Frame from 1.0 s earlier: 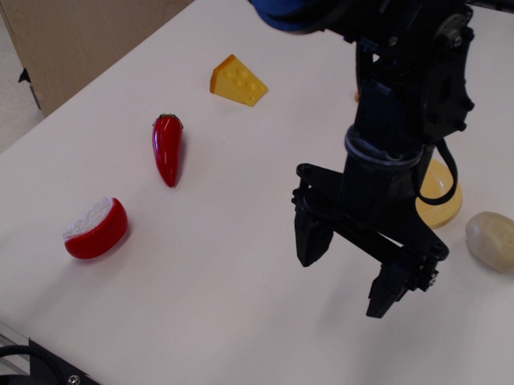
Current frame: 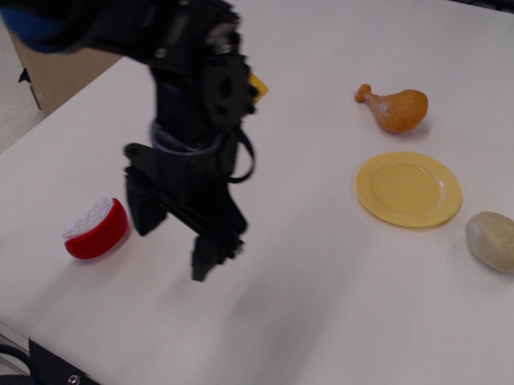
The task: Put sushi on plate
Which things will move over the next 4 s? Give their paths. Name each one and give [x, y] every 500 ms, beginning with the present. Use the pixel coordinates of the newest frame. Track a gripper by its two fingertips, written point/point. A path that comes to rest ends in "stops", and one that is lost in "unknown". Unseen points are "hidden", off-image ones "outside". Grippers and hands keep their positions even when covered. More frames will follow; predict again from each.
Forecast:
red and white toy sushi: [96, 229] [96, 229] [96, 229] [123, 243] [169, 268] [270, 236] [373, 192] [403, 175] [418, 188]
black robot gripper: [142, 233]/[198, 279] [86, 221]/[132, 262] [70, 219]/[108, 251] [106, 233]/[142, 266] [159, 251]/[189, 285] [258, 219]/[289, 253] [358, 176]/[390, 209] [380, 160]/[417, 189] [362, 156]/[415, 189]

